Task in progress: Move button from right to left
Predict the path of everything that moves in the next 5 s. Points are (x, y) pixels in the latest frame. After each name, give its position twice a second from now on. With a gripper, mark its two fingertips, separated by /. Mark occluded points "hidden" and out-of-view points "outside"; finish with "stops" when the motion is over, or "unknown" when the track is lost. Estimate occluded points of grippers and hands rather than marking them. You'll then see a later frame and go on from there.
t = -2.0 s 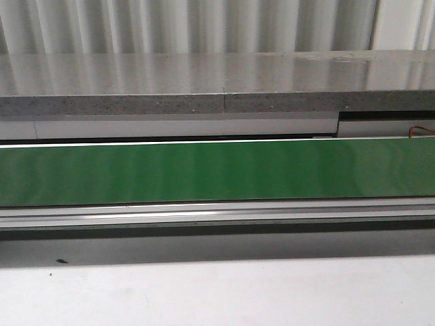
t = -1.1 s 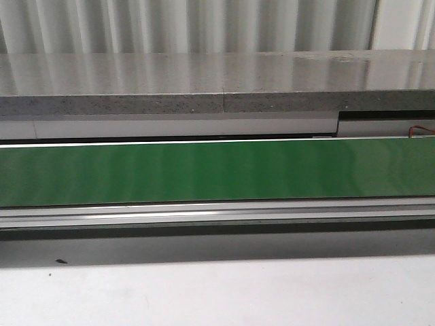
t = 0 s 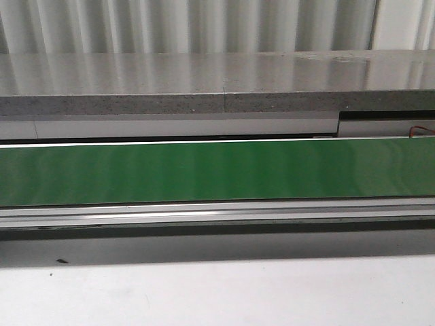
push button with yellow cap and blue base: hidden hidden hidden hidden hidden hidden hidden hidden hidden (434, 151) (411, 155)

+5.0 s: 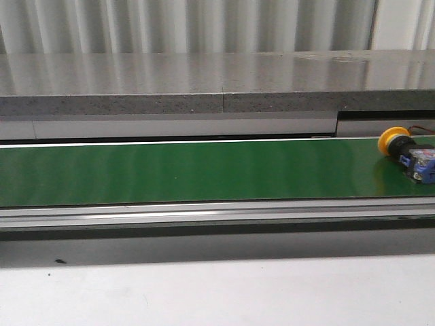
push button with yellow cap and blue base: (411, 155) (381, 156) (348, 157) (316, 158) (284, 159) (253, 160) (223, 161) (191, 161) (161, 162) (139, 162) (127, 117)
robot's left gripper: outside outside outside outside outside outside outside (25, 149)/(94, 137) (116, 170)/(179, 163) (131, 199)/(168, 196) (122, 149)/(151, 147)

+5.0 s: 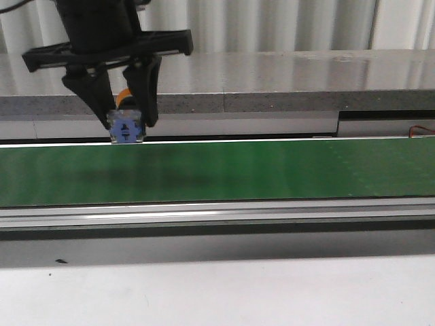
push button with yellow cap and blue base: (127, 117) (17, 95) hidden hidden hidden hidden hidden hidden hidden hidden hidden
robot's left gripper: (122, 149)/(151, 147) (9, 128)/(37, 129) outside outside outside outside outside outside outside outside outside

